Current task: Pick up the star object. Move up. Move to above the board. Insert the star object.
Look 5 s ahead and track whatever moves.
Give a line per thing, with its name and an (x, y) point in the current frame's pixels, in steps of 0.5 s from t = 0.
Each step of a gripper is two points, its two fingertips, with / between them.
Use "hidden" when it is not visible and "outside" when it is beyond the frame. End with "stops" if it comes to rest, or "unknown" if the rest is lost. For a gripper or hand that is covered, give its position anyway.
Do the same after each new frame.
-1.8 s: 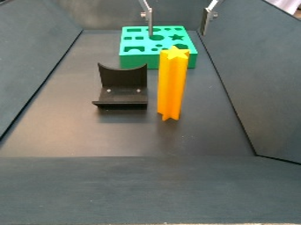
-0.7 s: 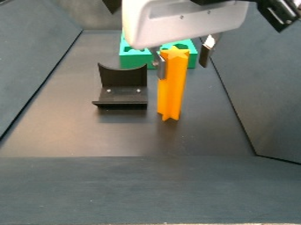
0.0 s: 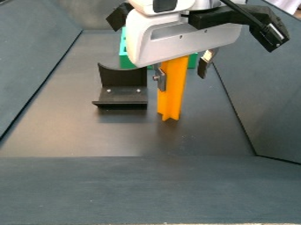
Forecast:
orange star-shaped peg: (172, 84) (178, 82) (177, 80) (176, 79) (178, 67) (187, 51) (204, 26) (207, 5) (195, 0) (186, 0) hidden
gripper: (164, 88)/(198, 77) (174, 84)/(189, 79) (172, 84)/(188, 79) (171, 83)/(186, 78) (171, 71)/(187, 67) (179, 53)/(197, 49) (200, 21)/(219, 17) outside outside outside outside

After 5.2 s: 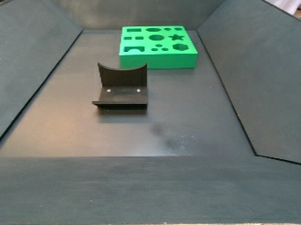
orange star-shaped peg: hidden hidden hidden (166, 0) (170, 0) (175, 3) (177, 10) (179, 12) stops
gripper: outside outside outside outside outside outside (175, 7)/(185, 5) (176, 8)/(186, 6) (177, 11)/(187, 9) stops

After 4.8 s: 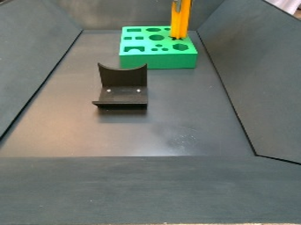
gripper: (178, 11)/(187, 10) (177, 10)/(187, 9) (175, 9)/(185, 9) (172, 8)/(183, 8) (172, 9)/(183, 9) (172, 10)/(184, 10) (174, 11)/(185, 11) (174, 11)/(186, 11) (174, 12)/(186, 12) (175, 11)/(186, 11) (174, 9)/(185, 9)

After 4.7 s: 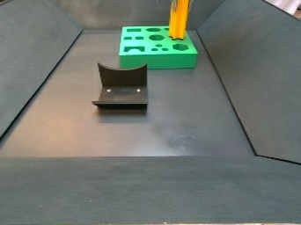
orange star-shaped peg: (179, 13) (179, 13) (178, 13) (179, 15) (179, 15) (178, 14) (177, 13) (177, 13) (178, 15) (182, 20) (181, 22)
gripper: (175, 10)/(186, 10) (173, 9)/(185, 9) (173, 9)/(185, 9) (175, 12)/(187, 12) (175, 12)/(187, 12) (174, 12)/(185, 11) (172, 10)/(183, 10) (173, 10)/(184, 10) (173, 12)/(185, 11) (177, 18)/(189, 18) (177, 19)/(188, 19)

